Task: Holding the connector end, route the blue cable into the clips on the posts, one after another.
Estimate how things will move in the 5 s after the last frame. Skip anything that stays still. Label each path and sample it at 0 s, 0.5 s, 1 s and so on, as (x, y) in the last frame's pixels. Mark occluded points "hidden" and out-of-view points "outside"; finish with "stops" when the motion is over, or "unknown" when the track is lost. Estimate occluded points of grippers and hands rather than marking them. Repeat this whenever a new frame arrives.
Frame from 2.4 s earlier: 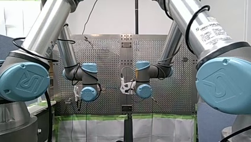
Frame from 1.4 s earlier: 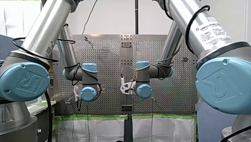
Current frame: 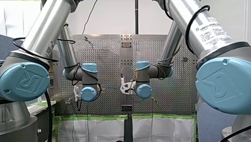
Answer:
blue cable: (87, 104) (87, 104) (87, 104) (87, 104) (87, 105) (87, 105) (87, 105) (86, 104) (85, 102) (83, 95) (81, 89)
robot's left gripper: (99, 87) (99, 87) (99, 87) (99, 87) (99, 87) (99, 87) (97, 86) (96, 89) (95, 84) (93, 76) (92, 63)
robot's right gripper: (134, 84) (134, 84) (134, 84) (134, 84) (134, 84) (134, 94) (134, 94) (134, 94) (130, 89) (124, 69) (122, 61)

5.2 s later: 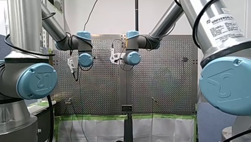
blue cable: (80, 87) (78, 83) (76, 80) (74, 79) (72, 78) (70, 76) (70, 76) (71, 76) stops
robot's left gripper: (90, 59) (88, 50) (86, 46) (83, 39) (78, 37) (78, 37) (78, 38) (79, 38) (79, 38) (79, 39) (80, 41)
robot's right gripper: (122, 59) (118, 54) (115, 48) (112, 42) (111, 40) (111, 39) (110, 38) (110, 37) (109, 38) (109, 37) (113, 40)

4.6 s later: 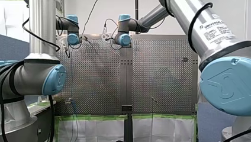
blue cable: (72, 76) (73, 76) (68, 76) (68, 76) (71, 76) (74, 76) (76, 76) (79, 76) stops
robot's left gripper: (79, 39) (80, 41) (80, 42) (79, 42) (79, 42) (79, 45) (80, 45) (81, 39) (83, 36) stops
robot's right gripper: (110, 38) (114, 40) (117, 41) (117, 42) (118, 42) (118, 42) stops

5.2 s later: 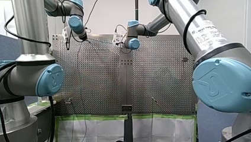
blue cable: (80, 76) (79, 76) (79, 76) (79, 76) (79, 76) (79, 76) (78, 76) (79, 76) (75, 78) (72, 79) (73, 76)
robot's left gripper: (85, 36) (90, 37) (95, 39) (96, 40) (95, 40) (94, 39) (94, 39) (95, 40) (98, 46) (103, 58) (105, 62)
robot's right gripper: (120, 43) (120, 43) (118, 43) (116, 41) (116, 41) (116, 41) (117, 41) (117, 42) (120, 48) (125, 55) (129, 71)

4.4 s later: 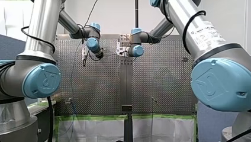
blue cable: (71, 79) (73, 76) (73, 73) (73, 68) (73, 65) (75, 63) (77, 63) (78, 63) (80, 63) (84, 63) (89, 63)
robot's left gripper: (102, 56) (105, 62) (111, 69) (115, 80) (119, 92) (122, 103) (122, 107) (127, 106) (130, 114) (136, 111) (140, 110)
robot's right gripper: (124, 54) (129, 67) (131, 81) (136, 94) (139, 102) (142, 103) (147, 111) (150, 109) (157, 110) (163, 111) (171, 110)

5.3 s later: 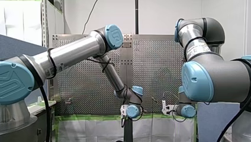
blue cable: (91, 64) (93, 64) (95, 64) (96, 65) (97, 66) stops
robot's left gripper: (142, 110) (145, 105) (147, 105) (147, 105) (149, 105) (151, 104) (151, 103) (150, 103) (149, 107) (148, 99) (146, 97)
robot's right gripper: (170, 109) (168, 105) (172, 105) (175, 105) (178, 105) (178, 104) (183, 105) (181, 105) (180, 103) (181, 103) (180, 101)

